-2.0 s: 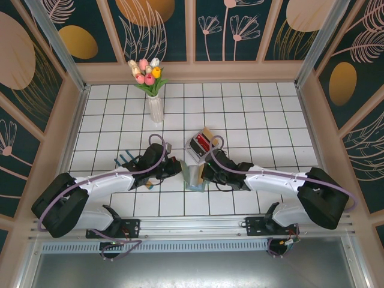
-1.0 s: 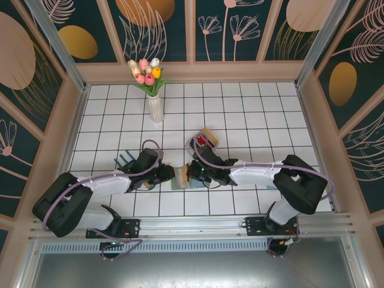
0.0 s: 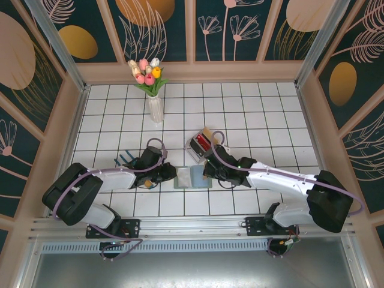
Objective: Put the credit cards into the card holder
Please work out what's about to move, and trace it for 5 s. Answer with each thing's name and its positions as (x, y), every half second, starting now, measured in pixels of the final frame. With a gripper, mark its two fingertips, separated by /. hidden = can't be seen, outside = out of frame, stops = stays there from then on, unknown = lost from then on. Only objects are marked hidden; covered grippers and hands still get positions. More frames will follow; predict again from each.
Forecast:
orange credit card: (206, 170) (208, 173) (201, 172) (193, 169) (202, 164) (197, 175) (192, 175) (195, 175) (193, 176) (190, 176) (188, 176)
robot's right gripper: (209, 168)/(209, 168) (212, 171)/(212, 171) (204, 170)/(204, 170) (198, 166)/(198, 166) (203, 164)/(203, 164) (199, 174)/(199, 174) (196, 175)/(196, 175) (199, 174)/(199, 174) (195, 175)/(195, 175) (192, 175)/(192, 175) (191, 176)/(193, 176)

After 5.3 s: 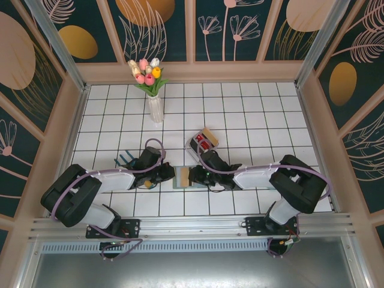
robot's left gripper: (173, 174)/(174, 173) (173, 174)/(174, 173) (173, 174)/(174, 173) (166, 168)/(172, 165) (175, 157)/(183, 153) (184, 149)/(193, 144) stops
robot's right gripper: (190, 176)/(194, 177) (191, 177)/(192, 177) (187, 176)/(190, 177) (204, 151)/(214, 153) (205, 137)/(217, 135) (208, 134)/(220, 131) (201, 137)/(208, 135) (202, 140)/(208, 138) stops

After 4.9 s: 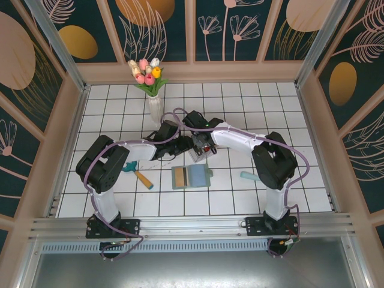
red credit card: (203, 143) (203, 143) (203, 143) (203, 143) (203, 138) (203, 131) (199, 131) (197, 137) (188, 151) (189, 148) (189, 147)
robot's left gripper: (186, 147)/(192, 144) (186, 147)/(192, 144) (186, 147)/(192, 144) (187, 147)/(192, 144) (184, 146)/(192, 142) (184, 134)/(190, 128) (192, 131)/(193, 129) (190, 136)/(190, 136) (181, 150)/(181, 150) (184, 148)/(184, 146) (186, 147)/(186, 146)
robot's right gripper: (204, 140)/(209, 138) (205, 138)/(210, 136) (205, 139)/(208, 137) (205, 137)/(206, 137) (206, 131)/(206, 131) (207, 128)/(207, 129) (205, 128)/(205, 129) (206, 134)/(208, 136) (198, 149)/(205, 153) (193, 146)/(194, 147) (193, 144)/(194, 144)

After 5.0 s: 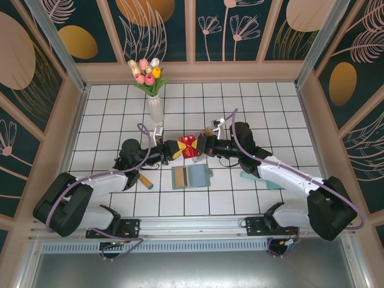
red credit card: (189, 147) (191, 146) (192, 148) (189, 158) (185, 168) (185, 174) (186, 176) (188, 175) (190, 175) (193, 175) (196, 175)
robot's left gripper: (186, 147)/(186, 146) (186, 148)/(186, 147) (186, 148)/(186, 147) (186, 148)/(186, 148) (179, 167)/(179, 167) (180, 176)/(180, 175) (183, 176)/(183, 176) (183, 174)/(183, 174) (186, 176)/(186, 176) (190, 176)/(190, 176) (193, 175)/(193, 175)
robot's right gripper: (193, 144)/(194, 145) (195, 144)/(196, 145) (198, 143)/(198, 144) (196, 144)/(198, 145) (206, 163)/(216, 167) (205, 172)/(217, 174) (209, 172)/(216, 173) (211, 172)/(214, 173) (211, 172)/(214, 173) stops

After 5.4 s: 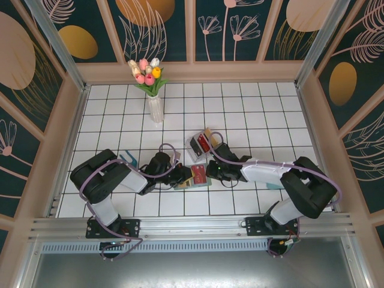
clear plastic card box: (201, 145) (201, 145) (201, 145) (201, 145) (203, 145) (206, 145) (206, 144) stops
robot's left gripper: (194, 176)/(194, 175) (188, 174)/(194, 171) (177, 163)/(185, 159) (171, 157)/(178, 151) stops
robot's right gripper: (209, 172)/(211, 173) (209, 162)/(219, 165) (197, 145)/(206, 144) (194, 143)/(203, 141) (197, 144)/(204, 141) (200, 143)/(204, 141) (202, 140)/(203, 140) (199, 142)/(205, 139) (200, 145)/(206, 142) (202, 143)/(207, 141) (203, 141)/(206, 140)

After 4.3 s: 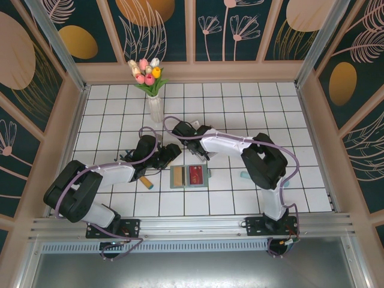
black credit card: (201, 147) (202, 146) (202, 145) (202, 137) (193, 136) (190, 137) (197, 145) (202, 171) (206, 173) (203, 171) (197, 169)
robot's left gripper: (174, 158)/(181, 151) (174, 158)/(181, 151) (174, 158)/(181, 151) (177, 147)/(183, 139) (187, 138)/(189, 132) (189, 135)/(189, 134) (182, 145)/(185, 141) (167, 171)/(175, 167) (170, 175)/(177, 172) (172, 174)/(177, 172) (173, 174)/(177, 172)
robot's right gripper: (202, 144)/(207, 141) (203, 142)/(207, 140) (202, 140)/(203, 140) (203, 134)/(204, 134) (198, 133)/(198, 134) (194, 135)/(197, 137) (199, 144)/(199, 145) (208, 171)/(208, 171) (208, 171)/(208, 171) (205, 168)/(205, 168) (197, 165)/(198, 165)

